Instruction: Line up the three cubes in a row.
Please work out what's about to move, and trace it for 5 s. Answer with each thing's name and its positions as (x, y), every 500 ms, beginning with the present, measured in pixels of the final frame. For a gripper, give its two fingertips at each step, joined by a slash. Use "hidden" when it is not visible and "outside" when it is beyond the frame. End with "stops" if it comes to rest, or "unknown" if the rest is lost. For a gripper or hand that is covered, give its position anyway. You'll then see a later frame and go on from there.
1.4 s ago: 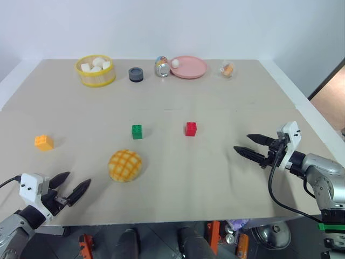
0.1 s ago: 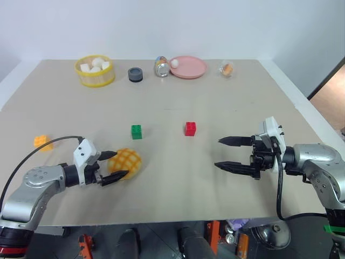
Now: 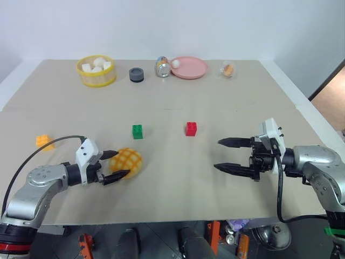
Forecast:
golden crosshatched bun: (126, 163) (116, 143) (106, 123) hidden hidden (8, 163) (10, 163) stops
left gripper: (119, 152)/(130, 170) (109, 136)/(118, 148) (99, 121)/(106, 126) outside outside (2, 156)/(10, 151) outside (106, 105)/(130, 121) (125, 125)/(142, 146) (136, 143)/(148, 169) (129, 150)/(141, 177)
right gripper: (217, 142)/(213, 166) (215, 140)/(211, 163) (213, 137)/(209, 160) (199, 136)/(197, 159) (190, 138)/(191, 160) (192, 136)/(192, 159) (196, 131)/(195, 156) (204, 128)/(199, 149) (209, 125)/(200, 142) (208, 123)/(199, 140) (202, 124)/(196, 142)

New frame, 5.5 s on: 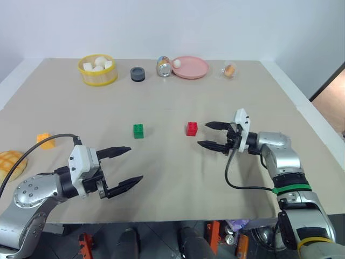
red cube block: (192, 129) (191, 129) (190, 128) (189, 128) (186, 127) (183, 151) (187, 160) (192, 162) (193, 166) (193, 168) (194, 169)
left gripper: (132, 148)/(143, 176) (131, 147)/(143, 174) (131, 146)/(145, 173) (130, 143)/(145, 170) (128, 142)/(144, 168) (116, 152)/(131, 177) (115, 159)/(127, 186) (118, 160)/(129, 187) (121, 157)/(131, 184) (122, 155)/(132, 182) (118, 151)/(131, 173)
right gripper: (205, 125)/(197, 142) (200, 122)/(191, 137) (195, 121)/(186, 136) (191, 123)/(182, 138) (188, 124)/(182, 133) (186, 147)/(182, 158) (190, 155)/(186, 166) (194, 157)/(191, 169) (194, 158)/(192, 173) (193, 156)/(193, 176) (204, 136)/(201, 156)

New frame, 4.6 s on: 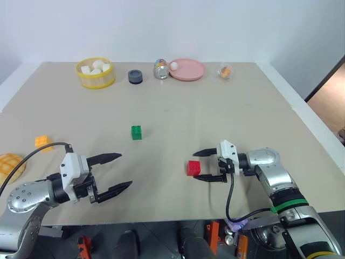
golden crosshatched bun: (7, 169) (7, 169) (8, 169) (9, 168) (11, 166) (13, 164) stops
green cube block: (136, 133) (137, 133) (137, 133) (138, 132) (140, 131) (141, 130) (148, 142) (158, 162) (161, 169) (162, 166) (163, 166)
yellow cube block: (44, 144) (44, 143) (44, 143) (45, 142) (47, 141) (49, 139) stops
left gripper: (122, 155)/(133, 181) (117, 150)/(130, 170) (112, 146)/(128, 159) (122, 139)/(137, 151) (128, 133)/(142, 145) (135, 126)/(147, 139) (145, 137)/(153, 150) (156, 157)/(159, 169) (159, 164)/(161, 176) (160, 162)/(162, 173) (161, 162)/(163, 174)
right gripper: (192, 155)/(193, 177) (208, 129)/(205, 149) (223, 104)/(216, 121) (214, 97)/(207, 116) (211, 99)/(203, 119) (207, 102)/(200, 122) (208, 106)/(201, 126) (210, 111)/(205, 134) (217, 135)/(216, 160) (221, 144)/(220, 170) (219, 142)/(218, 168)

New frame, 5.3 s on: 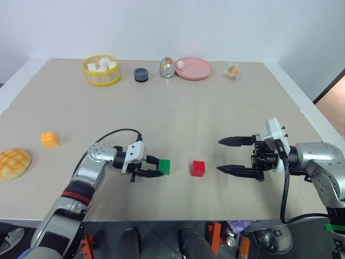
golden crosshatched bun: (13, 164) (13, 164) (13, 164) (12, 165) (9, 167) (5, 170) (1, 172) stops
red cube block: (197, 168) (197, 168) (197, 168) (197, 168) (194, 168) (192, 168) stops
green cube block: (164, 167) (164, 167) (164, 167) (163, 167) (161, 167) (158, 168) stops
yellow cube block: (50, 139) (50, 139) (50, 139) (48, 140) (45, 141) (42, 143) (38, 145) (40, 143) (44, 139) (92, 118) (129, 161)
left gripper: (162, 163)/(164, 174) (166, 157)/(165, 181) (140, 160)/(140, 183) (106, 154)/(122, 164) (78, 151)/(102, 155) (55, 150)/(80, 152) (31, 148)/(59, 149) (32, 145)/(54, 144) (39, 142)/(52, 141) (85, 121)/(100, 122) (125, 159)/(133, 169)
right gripper: (218, 142)/(217, 167) (218, 140)/(216, 166) (218, 134)/(217, 159) (198, 115)/(195, 141) (188, 108)/(184, 136) (185, 111)/(181, 138) (181, 114)/(178, 141) (182, 114)/(178, 141) (183, 114)/(179, 140) (185, 114)/(182, 140) (201, 142)/(205, 172)

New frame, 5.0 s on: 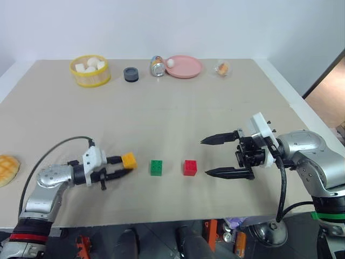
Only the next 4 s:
yellow cube block: (129, 161) (127, 164) (126, 168) stops
left gripper: (125, 159)/(133, 169) (124, 161)/(131, 173) (123, 164)/(129, 176) (122, 166)/(127, 179) (123, 163)/(127, 175) (128, 160)/(128, 176) (124, 159)/(123, 180) (106, 144)/(111, 166) (85, 116)/(102, 126)
right gripper: (201, 142)/(205, 172) (202, 142)/(205, 173) (203, 142)/(206, 173) (203, 144)/(206, 174) (203, 146)/(205, 176) (203, 145)/(205, 175) (205, 140)/(206, 170) (208, 133)/(208, 160) (219, 122)/(211, 141)

